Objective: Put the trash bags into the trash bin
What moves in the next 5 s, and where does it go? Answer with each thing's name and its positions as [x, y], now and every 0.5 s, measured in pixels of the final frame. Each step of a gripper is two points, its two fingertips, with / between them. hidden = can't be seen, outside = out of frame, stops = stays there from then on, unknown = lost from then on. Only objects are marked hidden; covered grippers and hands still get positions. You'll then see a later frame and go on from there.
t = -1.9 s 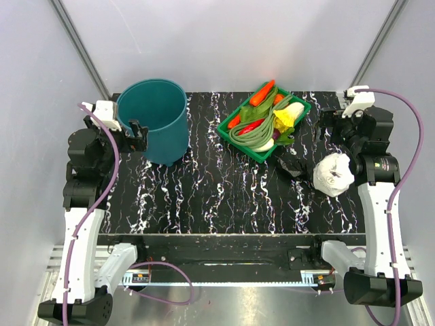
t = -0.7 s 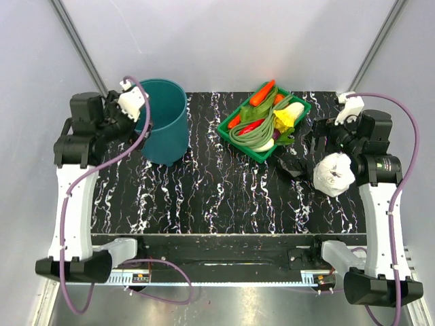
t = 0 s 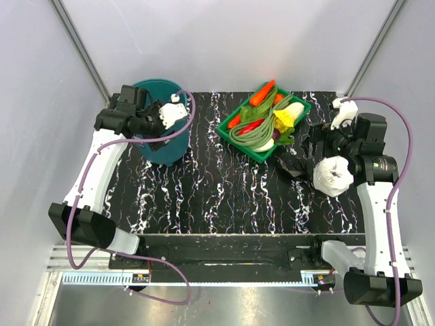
teal trash bin: [154, 120] [154, 120] [152, 122] [149, 123] [142, 122] [138, 121] [137, 118] stops
black trash bag roll: [293, 168] [293, 168] [293, 168] [293, 168] [293, 168] [293, 169] [294, 169] [290, 172] [286, 175] stops
robot's left gripper: [158, 125]/[167, 143] [160, 127]/[165, 138] [171, 135]/[172, 136] [166, 132]/[167, 133] [159, 131]/[159, 132] [159, 126]/[160, 126] [160, 120]/[161, 121] [158, 108]/[170, 115] [149, 96]/[170, 108] [136, 84]/[162, 98] [135, 90]/[160, 104]
robot's right gripper: [302, 144]/[325, 138] [302, 144]/[326, 138] [301, 151]/[324, 145] [295, 162]/[314, 155] [287, 173]/[304, 163] [287, 176]/[302, 165] [287, 179]/[299, 170] [285, 182]/[289, 178] [278, 176]/[290, 165] [258, 160]/[267, 152] [252, 161]/[255, 158]

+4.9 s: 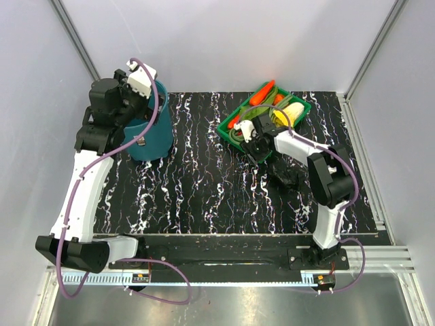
green basket of vegetables: [264, 121] [273, 122] [281, 117] [284, 115] stops
black trash bag roll: [285, 175] [285, 175] [285, 175] [285, 175] [285, 175] [285, 175] [285, 175] [285, 175] [280, 175] [254, 172] [233, 169]
robot's left gripper: [135, 89]/[160, 103] [136, 93]/[161, 107] [137, 95]/[162, 109] [137, 97]/[162, 111] [148, 113]/[171, 131] [163, 130]/[182, 150] [168, 136]/[185, 156] [168, 138]/[185, 158] [167, 139]/[184, 159] [166, 138]/[183, 157] [164, 135]/[182, 154]
robot's right gripper: [251, 162]/[256, 158] [253, 158]/[255, 157] [252, 140]/[254, 139] [250, 137]/[263, 133] [270, 170]/[283, 162] [275, 185]/[285, 177] [272, 173]/[277, 170] [270, 175]/[278, 169] [271, 173]/[271, 173] [245, 168]/[245, 168] [231, 159]/[231, 159]

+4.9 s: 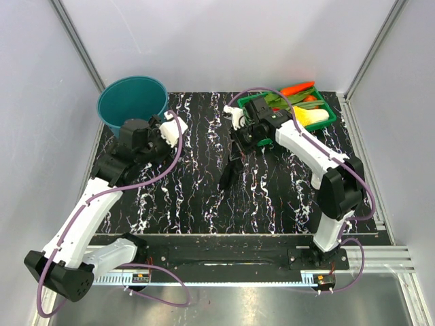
black trash bag roll: [232, 168] [242, 174] [256, 178] [264, 181] [274, 180] [283, 175] [257, 170] [233, 167] [229, 177] stops
robot's left gripper: [165, 135]/[182, 154] [164, 134]/[182, 154] [167, 133]/[184, 152] [176, 135]/[191, 155] [212, 146]/[223, 166] [229, 141]/[240, 160] [200, 128]/[214, 146] [166, 123]/[184, 140] [173, 131]/[188, 150] [199, 143]/[209, 161] [217, 158]/[224, 177]
robot's right gripper: [231, 159]/[231, 159] [245, 165]/[245, 165] [276, 167]/[276, 167] [295, 169]/[295, 169] [311, 169]/[311, 169] [310, 142]/[310, 142] [260, 125]/[260, 125] [225, 139]/[225, 139] [219, 152]/[226, 146] [255, 165]/[264, 160] [252, 181]/[261, 178]

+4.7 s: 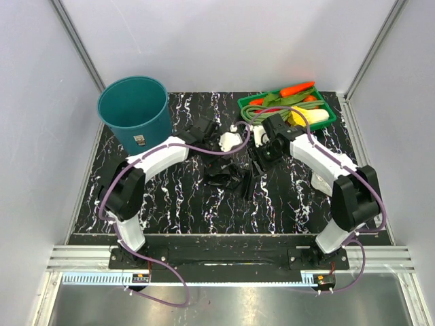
black trash bag roll: [229, 177] [229, 177] [229, 172] [232, 157] [228, 153] [226, 146] [226, 150] [230, 168] [233, 174] [235, 180] [234, 180]
robot's left gripper: [214, 152]/[221, 171] [217, 159]/[223, 175] [215, 161]/[215, 161] [201, 99]/[201, 99] [195, 115]/[195, 115] [179, 98]/[179, 98] [172, 94]/[172, 94] [175, 117]/[175, 117] [178, 131]/[178, 131] [180, 152]/[180, 154] [178, 136]/[185, 156]
robot's right gripper: [254, 176]/[263, 171] [251, 184]/[260, 181] [250, 186]/[258, 184] [255, 180]/[263, 178] [255, 179]/[263, 177] [256, 181]/[264, 178] [256, 181]/[264, 178] [260, 180]/[268, 176] [265, 173]/[272, 168] [263, 170]/[270, 166] [264, 174]/[271, 169]

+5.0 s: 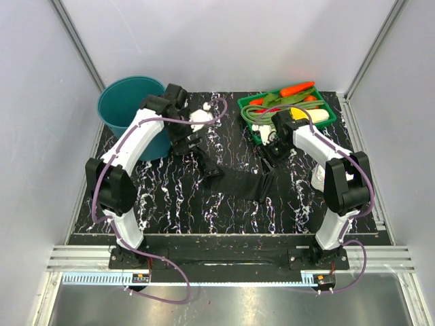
black trash bag roll: [233, 179] [235, 181] [236, 182] [236, 181] [233, 180] [231, 178] [230, 177] [231, 178] [232, 178] [228, 176] [225, 173]
robot's left gripper: [179, 134]/[186, 154] [217, 151]/[220, 171] [223, 166]/[226, 185] [224, 169]/[227, 185] [223, 180]/[223, 180] [212, 172]/[212, 172] [210, 177]/[210, 177] [208, 178]/[208, 178] [206, 177]/[206, 177] [196, 176]/[196, 176] [194, 156]/[196, 159]
robot's right gripper: [264, 174]/[271, 170] [267, 180]/[274, 175] [282, 179]/[289, 176] [283, 180]/[291, 177] [282, 181]/[289, 178] [270, 182]/[277, 179] [259, 184]/[264, 181] [270, 187]/[275, 184] [288, 192]/[293, 188] [290, 190]/[296, 187] [271, 178]/[277, 174]

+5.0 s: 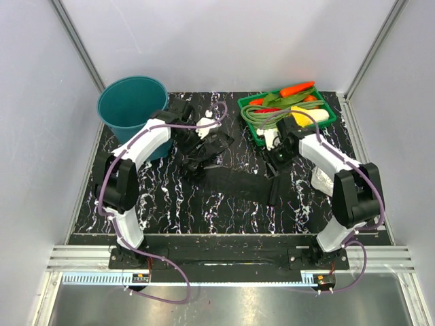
black trash bag roll: [225, 173] [225, 173] [227, 172] [231, 172] [235, 172] [235, 172] [235, 174] [235, 174] [238, 172] [241, 172] [244, 173]
robot's left gripper: [194, 154]/[196, 158] [194, 146]/[204, 157] [194, 148]/[202, 159] [196, 133]/[203, 144] [202, 138]/[206, 149] [208, 142]/[213, 153] [206, 146]/[209, 152] [206, 144]/[206, 144] [202, 134]/[202, 134] [197, 128]/[197, 128] [195, 160]/[195, 160]
robot's right gripper: [269, 178]/[275, 174] [260, 184]/[266, 180] [266, 186]/[271, 183] [277, 186]/[281, 182] [275, 185]/[281, 180] [264, 176]/[271, 171] [266, 187]/[272, 181] [266, 186]/[273, 181] [269, 186]/[275, 181] [275, 185]/[279, 181] [293, 191]/[296, 187]

